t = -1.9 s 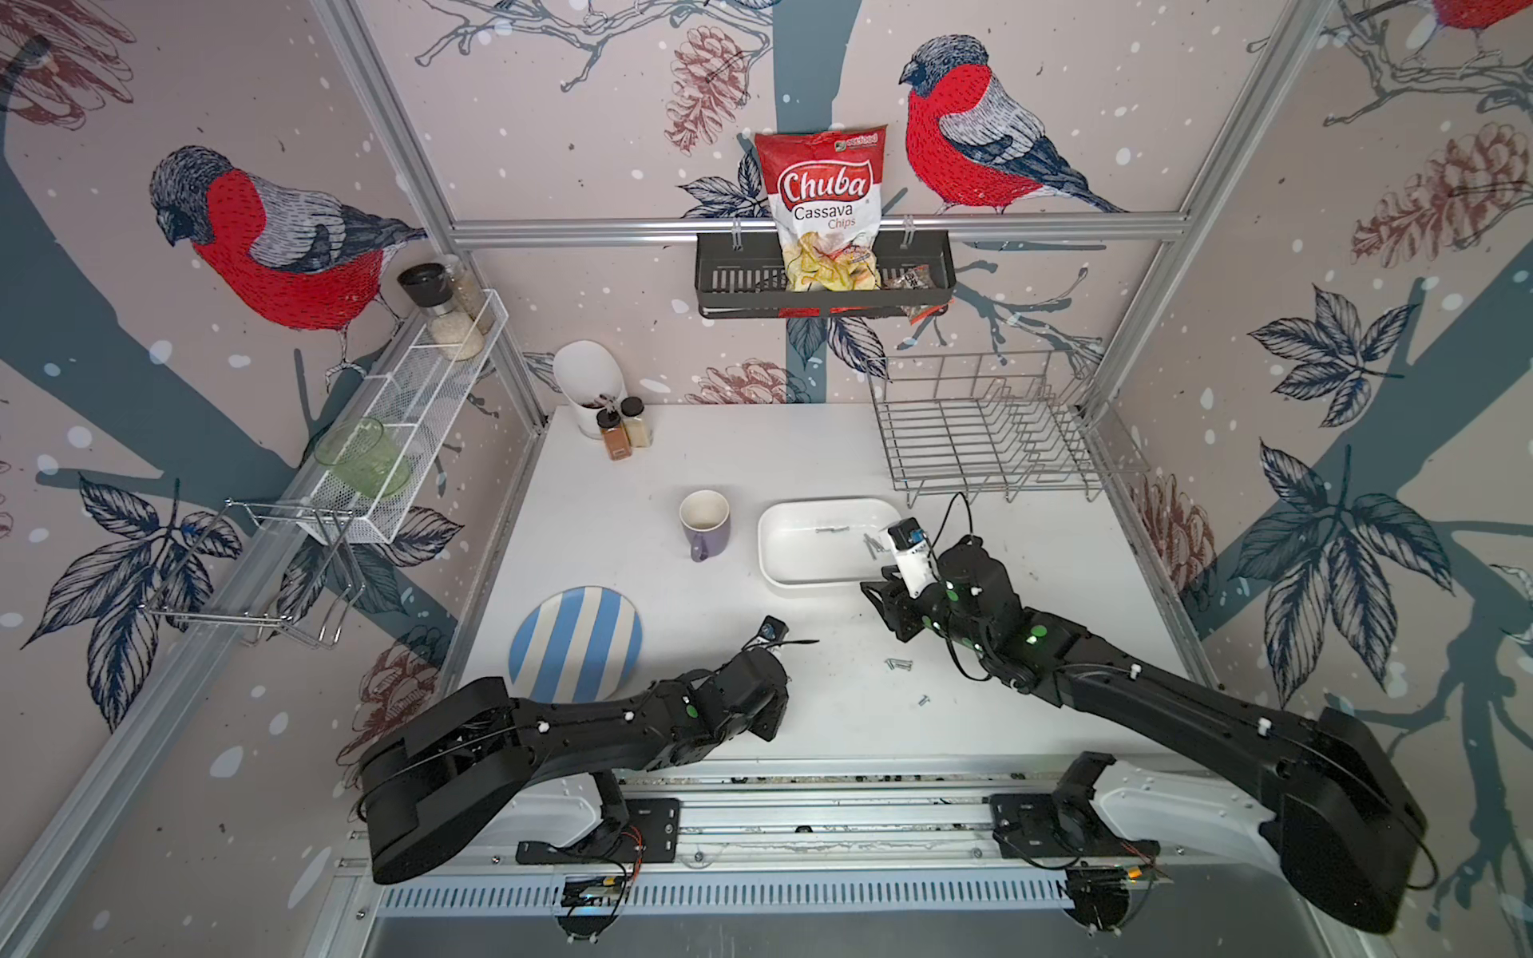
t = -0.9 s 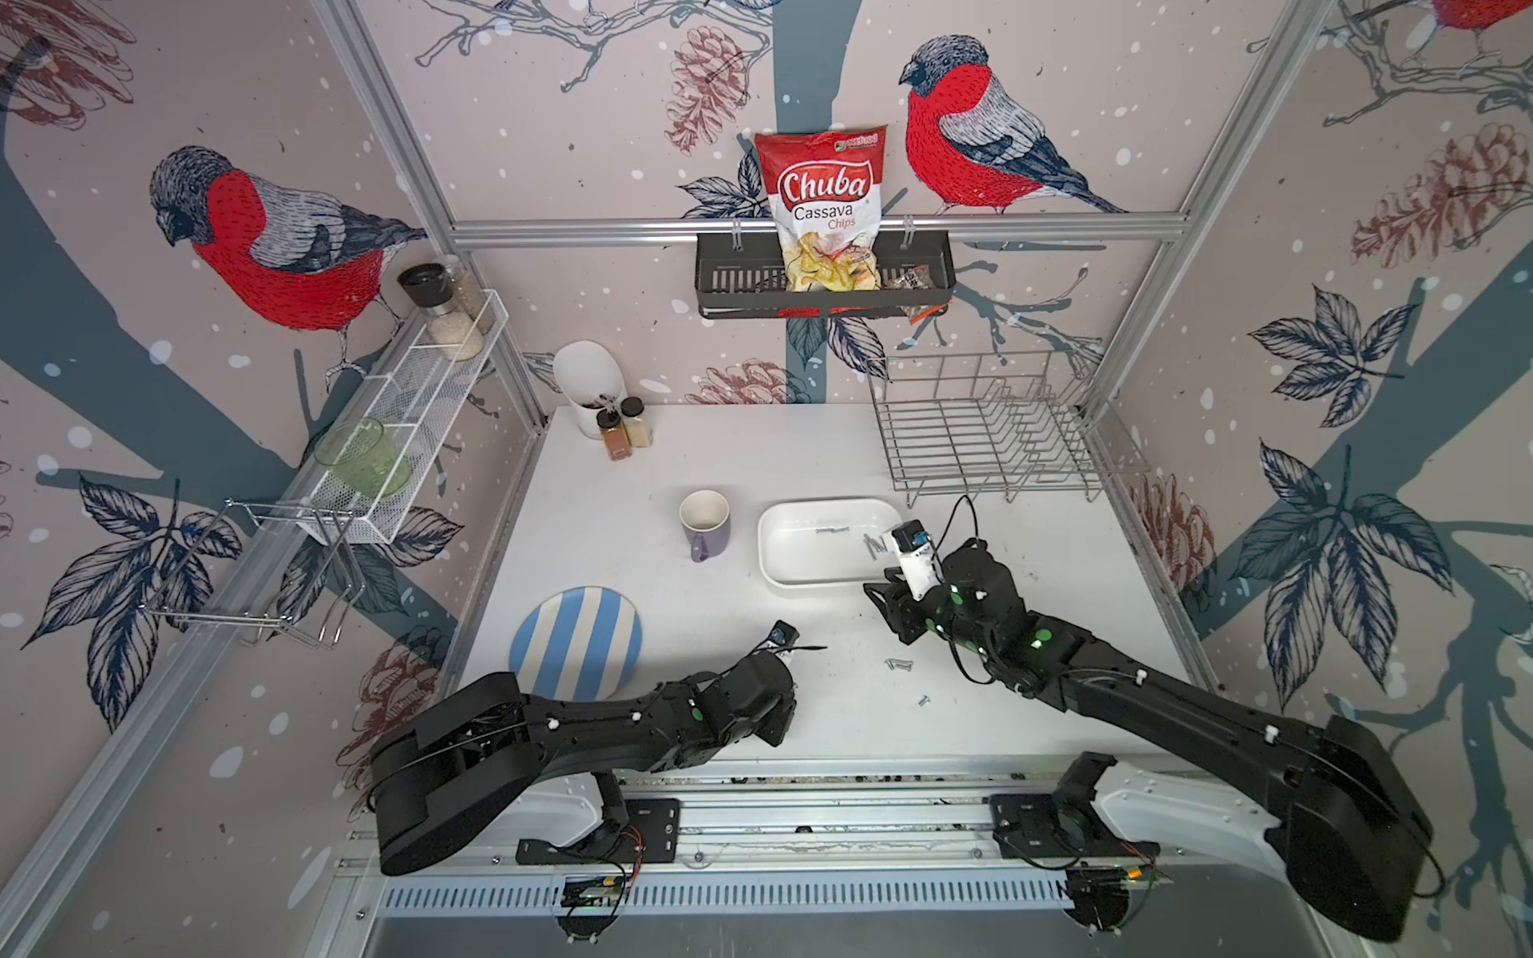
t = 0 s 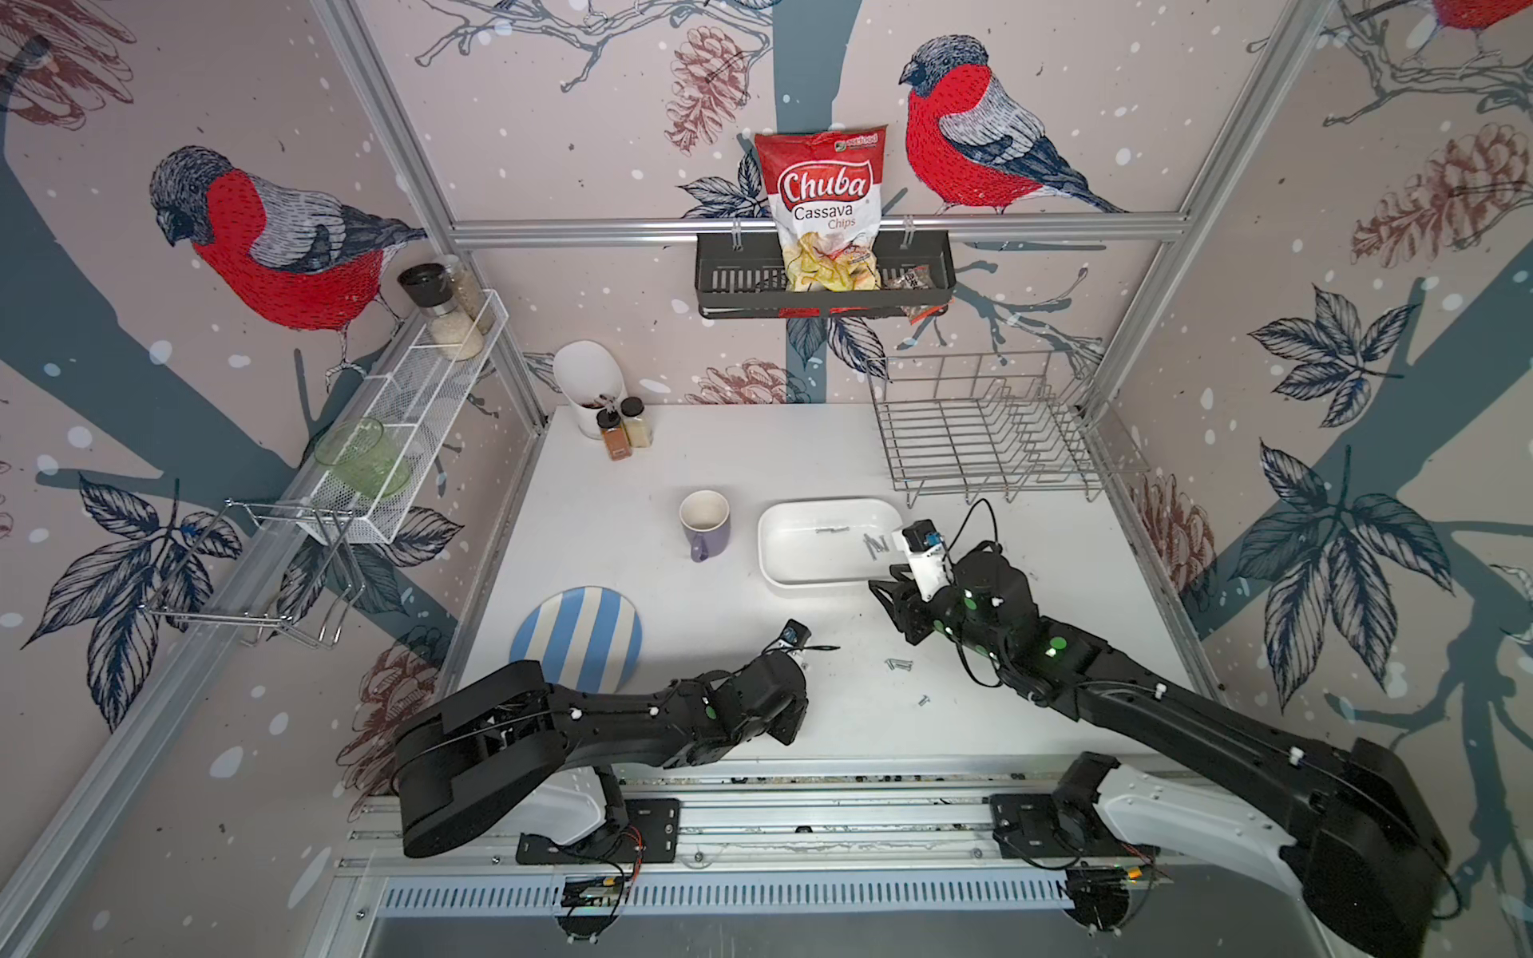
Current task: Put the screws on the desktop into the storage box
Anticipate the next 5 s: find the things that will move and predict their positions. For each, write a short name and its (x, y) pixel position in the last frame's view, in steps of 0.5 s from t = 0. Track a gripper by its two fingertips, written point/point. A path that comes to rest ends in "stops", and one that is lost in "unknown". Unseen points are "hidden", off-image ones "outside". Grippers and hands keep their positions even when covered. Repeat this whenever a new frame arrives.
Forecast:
left gripper: (788, 742)/(800, 726) (798, 738)/(805, 728) (806, 705)/(813, 695) (821, 604)/(828, 594) (831, 571)/(838, 564) (831, 578)/(839, 570) (826, 581)/(838, 570) (784, 575)/(798, 568) (731, 579)/(745, 577) stops
right gripper: (870, 582)/(891, 568) (870, 582)/(891, 568) (871, 582)/(894, 568) (874, 582)/(898, 568) (874, 583)/(898, 568) (873, 585)/(897, 568) (867, 589)/(891, 574) (828, 617)/(851, 594) (778, 641)/(795, 630) stops

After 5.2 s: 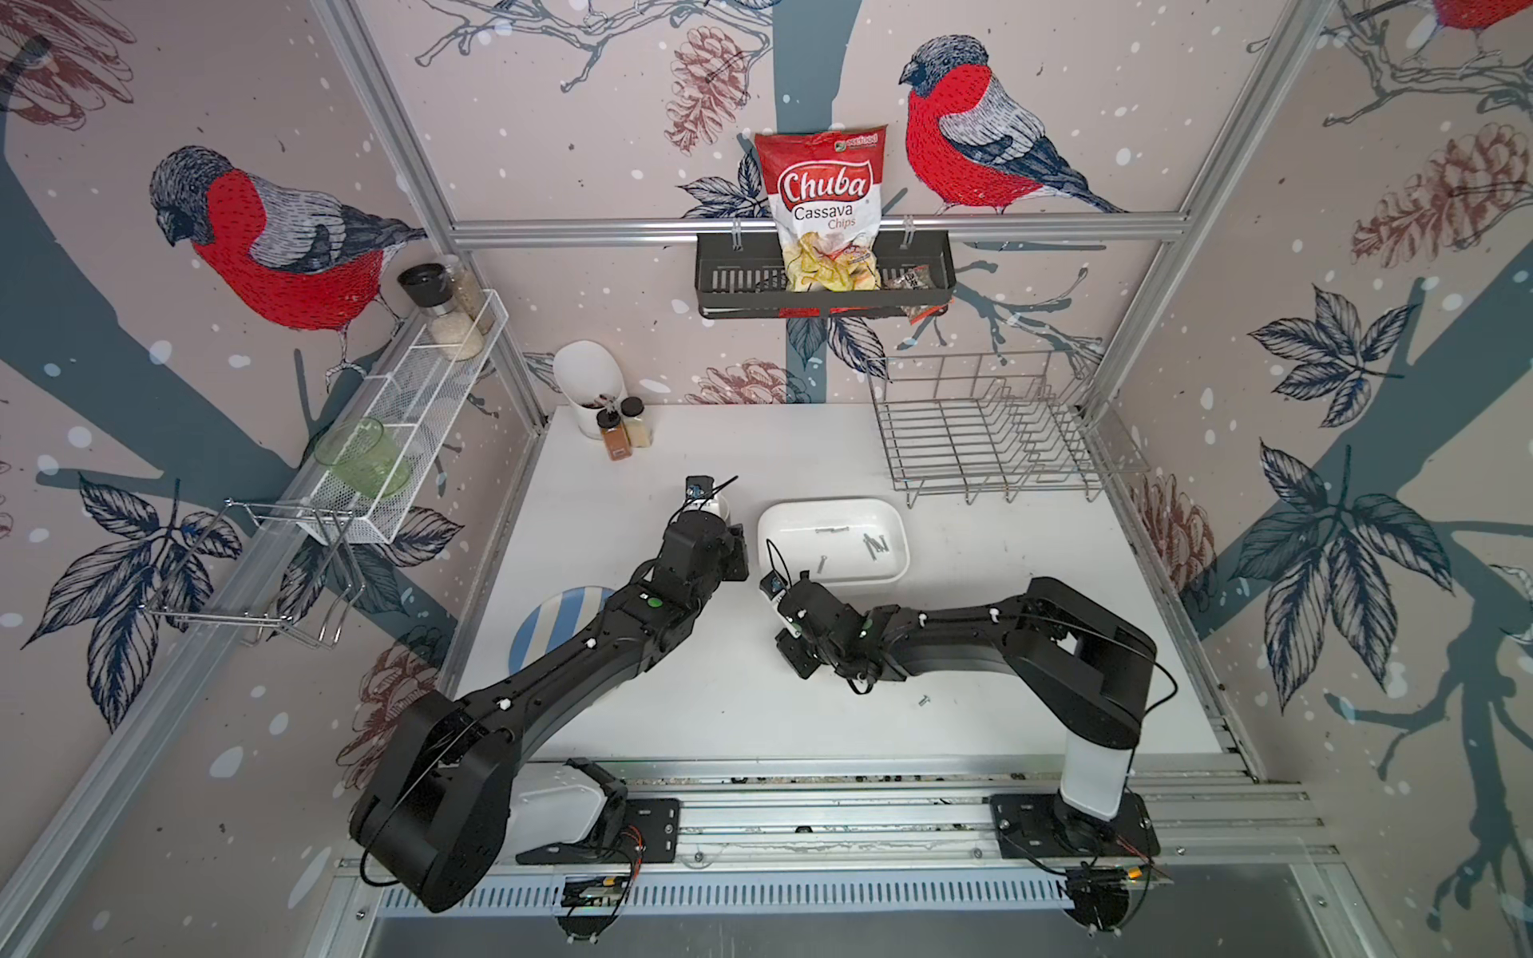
left gripper: (731, 580)/(745, 577) (733, 580)/(747, 577) (734, 581)/(748, 578) (735, 582)/(750, 580) (735, 582)/(750, 580) (735, 582)/(750, 580) (735, 582)/(750, 580) (740, 583)/(754, 580) (744, 584)/(758, 580) (768, 597)/(787, 561) (813, 653)/(837, 601)
right gripper: (776, 639)/(788, 630) (778, 642)/(788, 635) (776, 642)/(785, 635) (780, 642)/(787, 635) (790, 640)/(798, 633) (804, 628)/(811, 621) (834, 562)/(843, 554) (847, 542)/(857, 535) (848, 542)/(859, 534) (853, 539)/(866, 530) (879, 560)/(898, 552)

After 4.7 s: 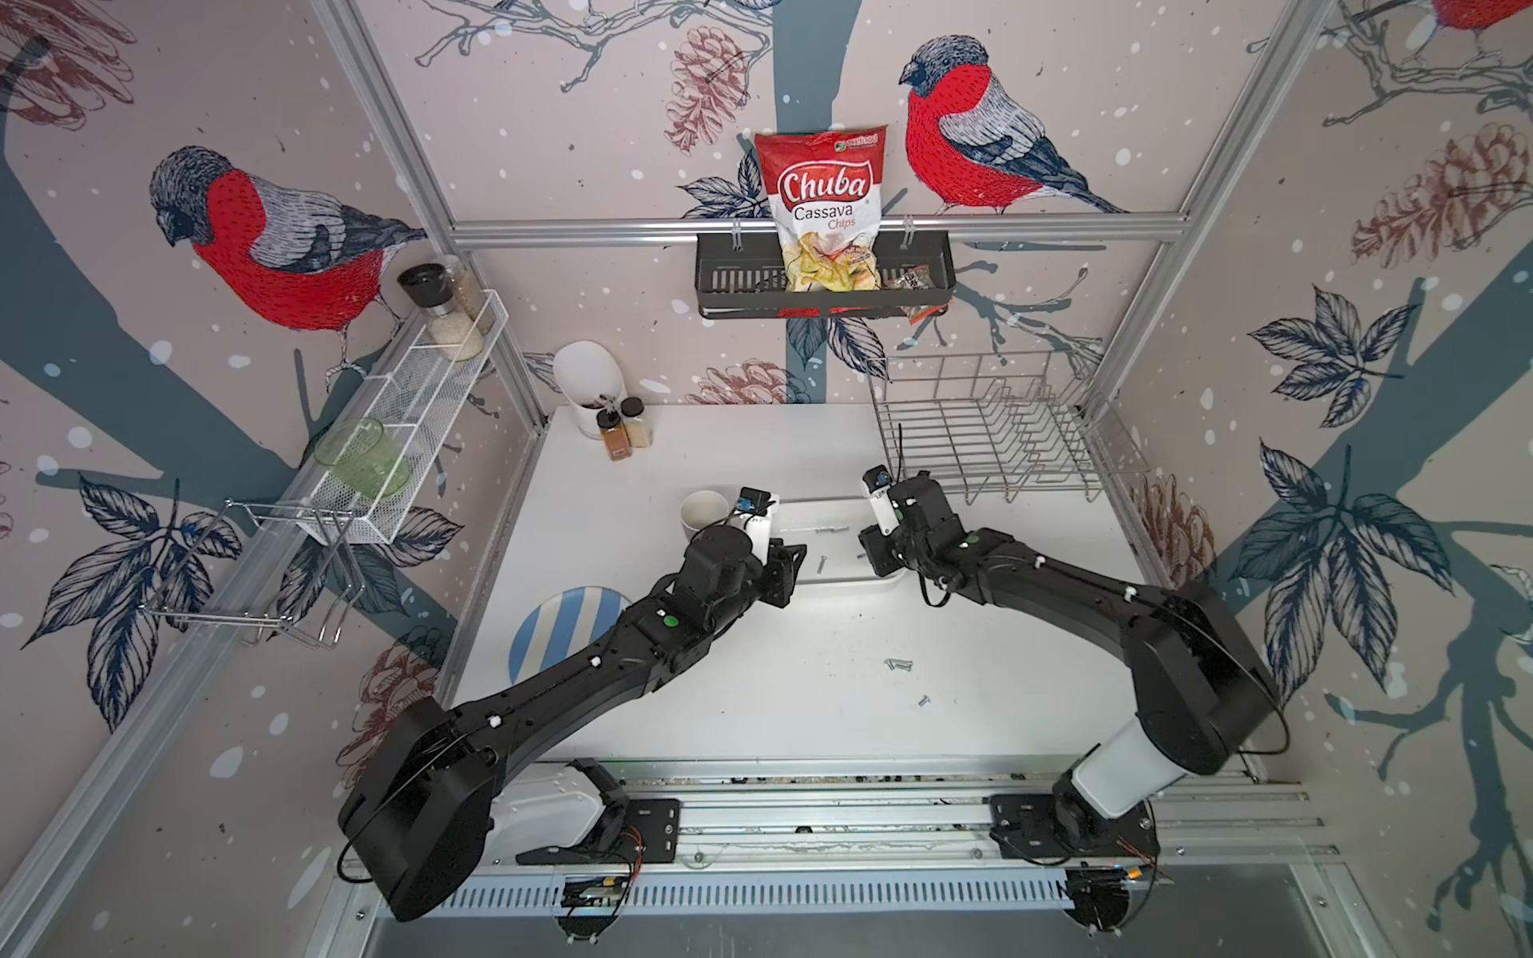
left gripper: (783, 606)/(805, 548) (834, 685)/(859, 636) (868, 720)/(892, 682) (875, 713)/(898, 681) (879, 714)/(901, 685) (883, 712)/(899, 689) (884, 710)/(895, 694) (878, 709)/(888, 697) (860, 668)/(869, 656) (826, 589)/(833, 580) (833, 594)/(841, 584)
right gripper: (858, 536)/(872, 527) (893, 576)/(915, 568) (911, 582)/(934, 575) stops

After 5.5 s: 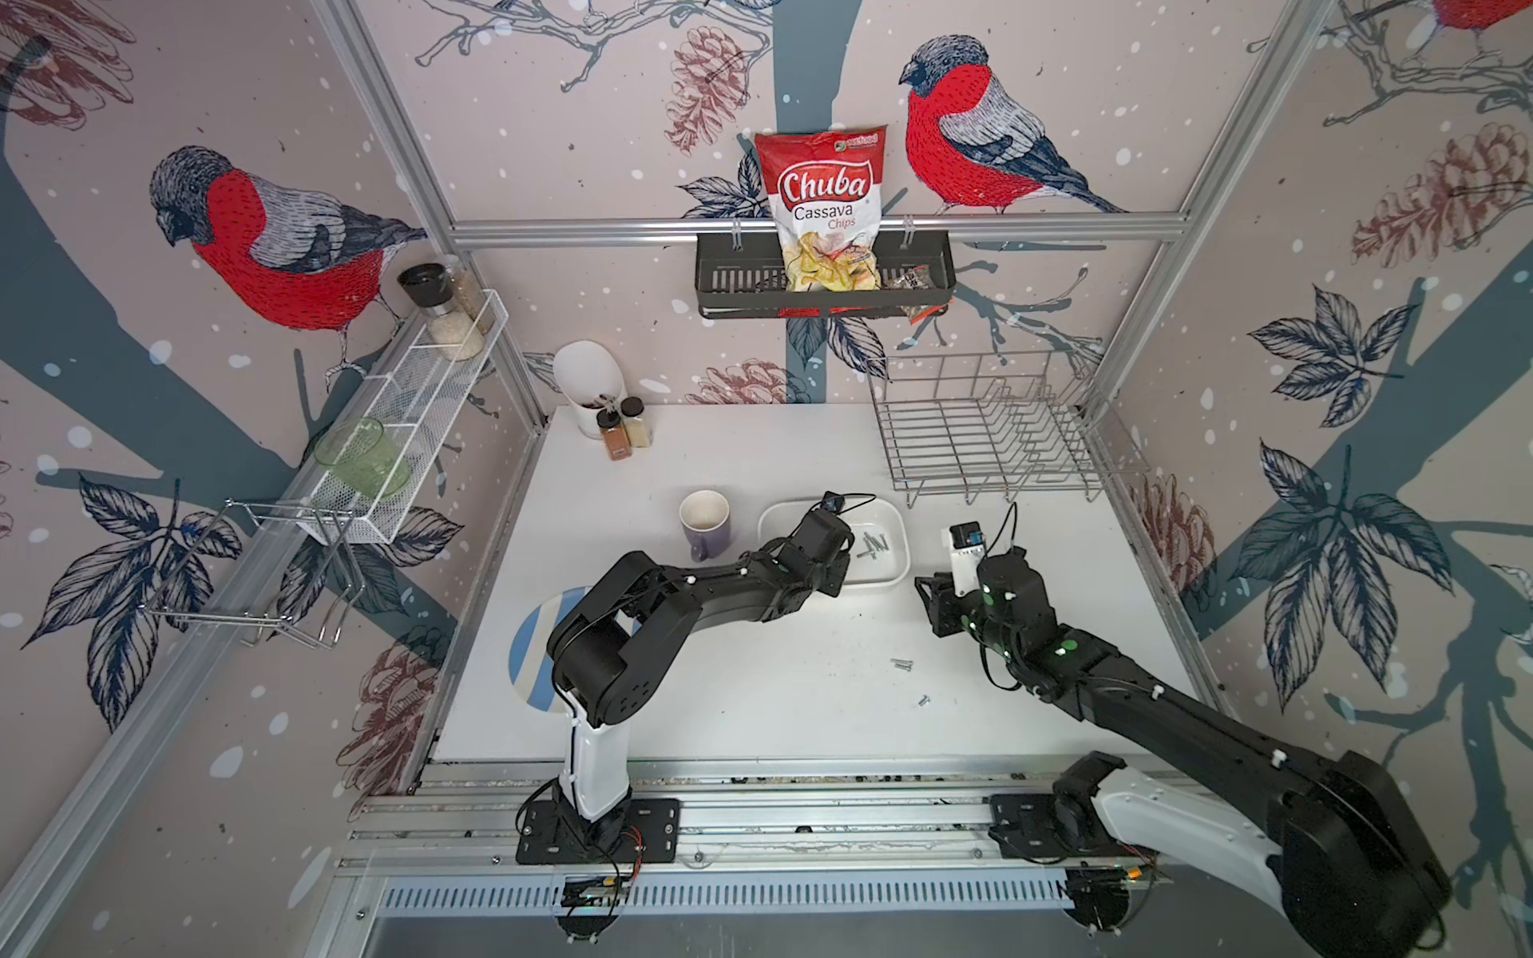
left gripper: (833, 594)/(841, 584) (831, 596)/(843, 581) (826, 602)/(838, 578) (810, 642)/(826, 592) (800, 666)/(820, 601) stops
right gripper: (915, 580)/(939, 572) (913, 580)/(937, 572) (908, 592)/(932, 586) (887, 655)/(911, 652) (888, 692)/(914, 690) (906, 697)/(934, 688) (901, 708)/(922, 690) (896, 719)/(910, 691) (889, 726)/(900, 692) (879, 724)/(889, 690) (877, 723)/(886, 690)

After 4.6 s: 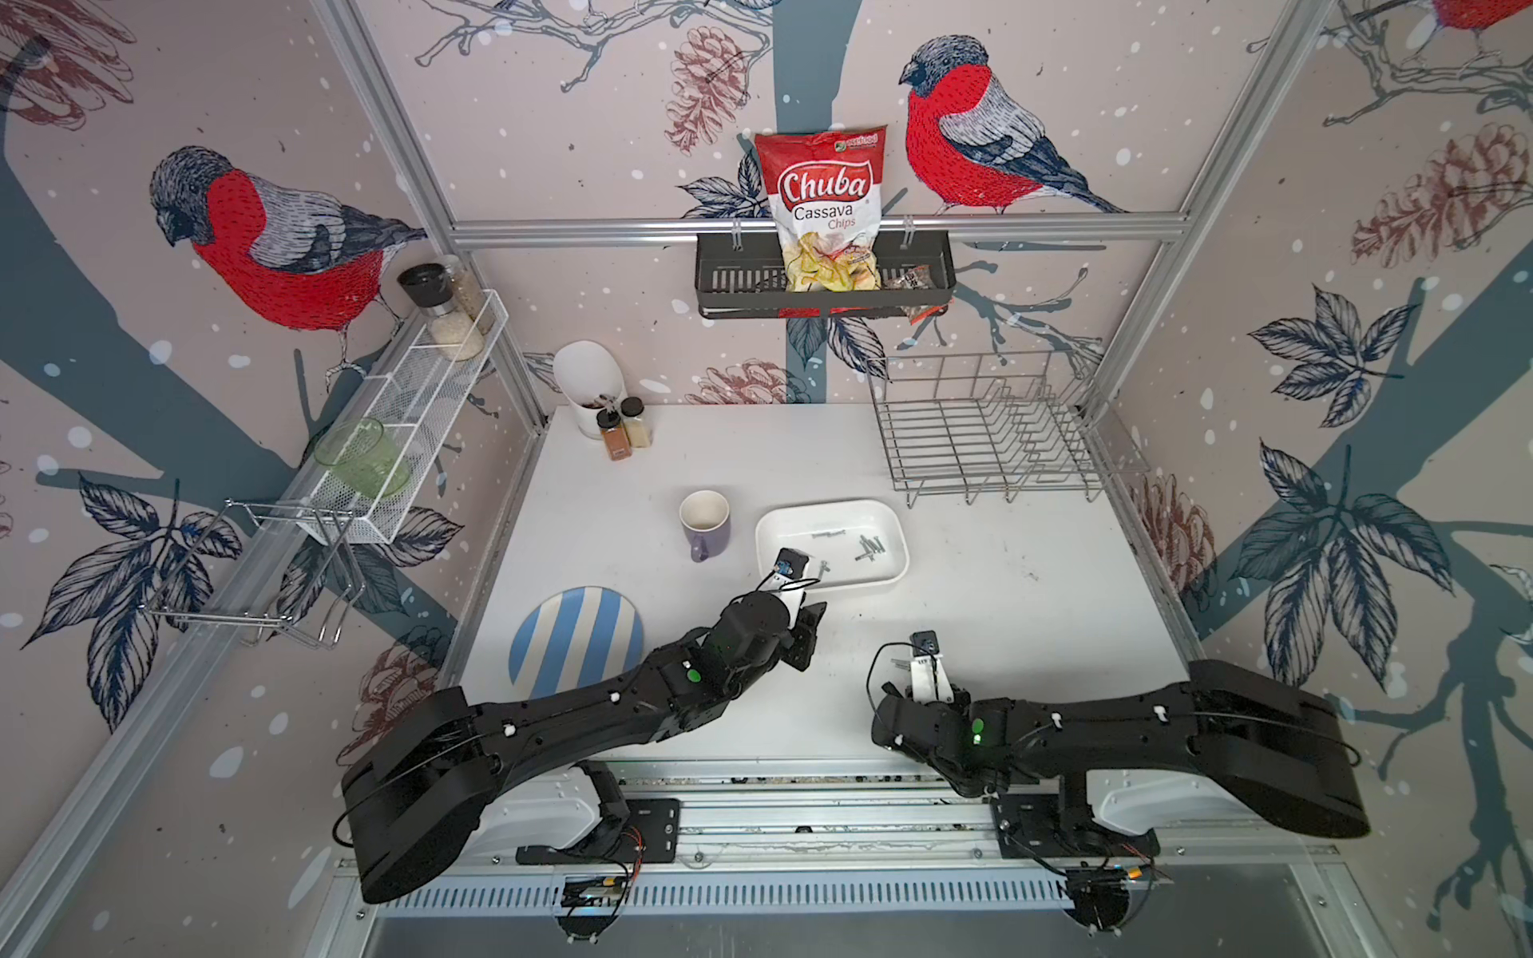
right gripper: (877, 723)/(886, 690) (877, 723)/(886, 690) (883, 721)/(893, 687) (889, 718)/(901, 685) (883, 723)/(893, 689) (879, 729)/(888, 696) (878, 736)/(886, 706) (877, 743)/(884, 716) (874, 747)/(880, 726) stops

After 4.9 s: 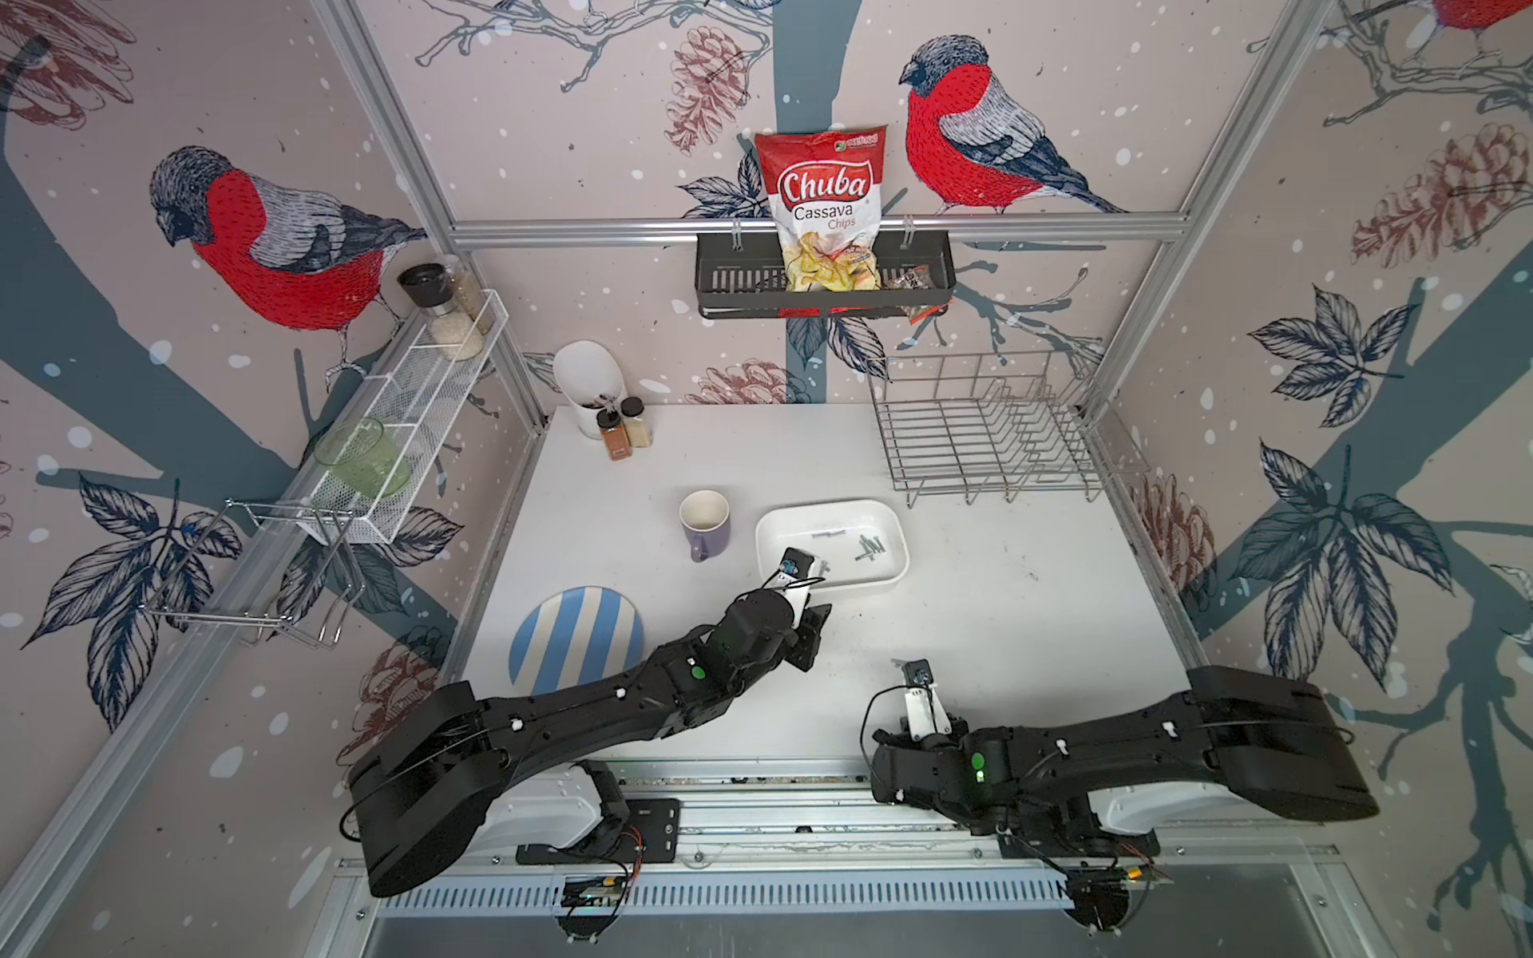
left gripper: (807, 668)/(831, 604) (807, 668)/(831, 604) (807, 668)/(831, 604) (807, 670)/(831, 606) (807, 671)/(831, 606) (807, 671)/(831, 606) (807, 671)/(831, 606) (810, 680)/(839, 619) (819, 713)/(867, 667) (841, 728)/(894, 696) (864, 724)/(908, 701)
right gripper: (872, 745)/(877, 733) (872, 740)/(877, 728) (872, 713)/(879, 701) (891, 649)/(900, 647) (866, 556)/(876, 556) (855, 551)/(865, 551) (846, 560)/(857, 560) (848, 565)/(861, 564) (874, 564)/(892, 558) (895, 566)/(917, 559) (909, 566)/(934, 561)

